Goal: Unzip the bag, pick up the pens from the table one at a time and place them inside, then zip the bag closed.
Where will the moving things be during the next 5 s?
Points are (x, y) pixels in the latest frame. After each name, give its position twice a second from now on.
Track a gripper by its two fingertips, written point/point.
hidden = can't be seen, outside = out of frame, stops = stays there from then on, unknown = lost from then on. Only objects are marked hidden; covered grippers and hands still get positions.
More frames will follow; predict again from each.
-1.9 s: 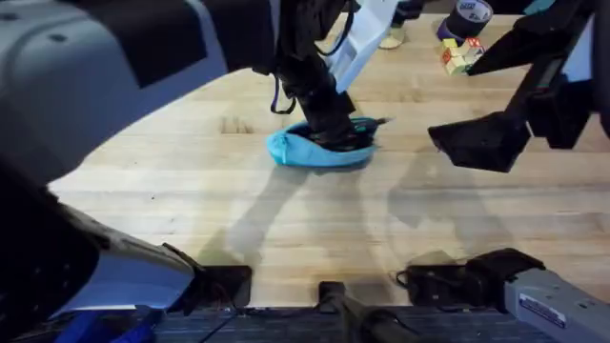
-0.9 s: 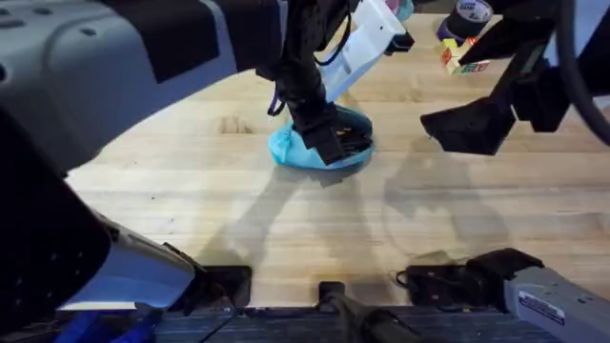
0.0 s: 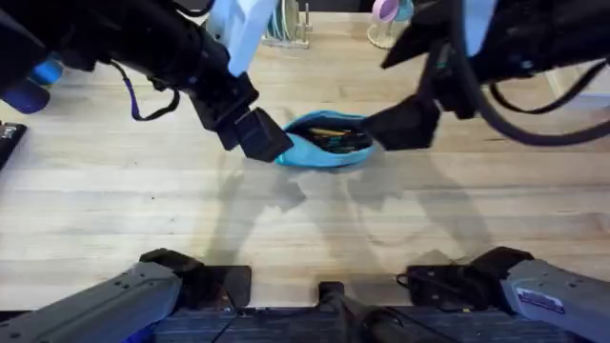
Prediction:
robot's left gripper: (256, 89)/(284, 136) (246, 94)/(270, 143) (231, 102)/(246, 148) (241, 116)/(255, 159) (245, 123)/(257, 166) (234, 114)/(249, 156) (231, 117)/(246, 156) stops
robot's right gripper: (358, 118)/(379, 63) (319, 110)/(349, 68) (312, 94)/(347, 61) (289, 104)/(328, 75) (271, 122)/(323, 107) (269, 123)/(322, 110) (260, 141)/(312, 124) (253, 149)/(303, 133) (250, 162)/(297, 147) (247, 150)/(295, 141) (260, 140)/(305, 140)

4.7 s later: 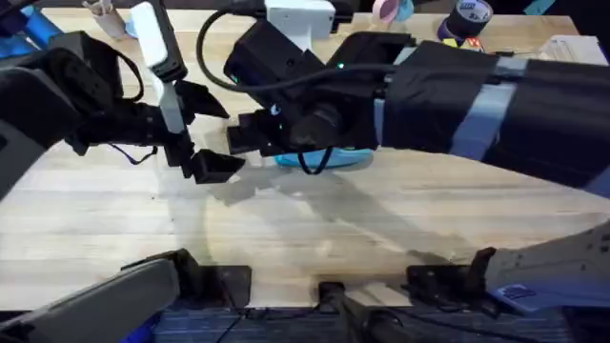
robot's left gripper: (230, 117)/(245, 157) (230, 117)/(245, 157) (230, 117)/(245, 157) (230, 117)/(245, 157) (230, 117)/(245, 157) (230, 115)/(245, 155) (236, 110)/(252, 150) (266, 115)/(275, 150) (283, 125)/(287, 145) (285, 134)/(285, 134) (287, 133)/(287, 133)
robot's right gripper: (252, 142)/(300, 137) (269, 138)/(301, 139) (276, 136)/(292, 137) (284, 134)/(286, 134) (280, 126)/(280, 126) (282, 123)/(282, 123) (281, 123)/(281, 123) (280, 122)/(280, 122) (280, 122)/(280, 122) (286, 118)/(286, 118) (327, 111)/(327, 111)

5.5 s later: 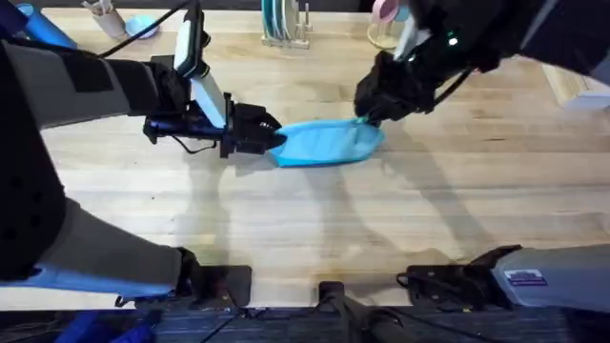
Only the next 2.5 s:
robot's left gripper: (286, 134)/(286, 134) (289, 135)/(289, 135) (288, 136)/(288, 136) (287, 136)/(287, 136) (287, 136)/(287, 136) (284, 121)/(289, 151)
robot's right gripper: (363, 113)/(363, 113) (390, 104)/(390, 104) (408, 125)/(408, 125) (424, 126)/(424, 126) (437, 101)/(438, 101) (412, 98)/(461, 99)

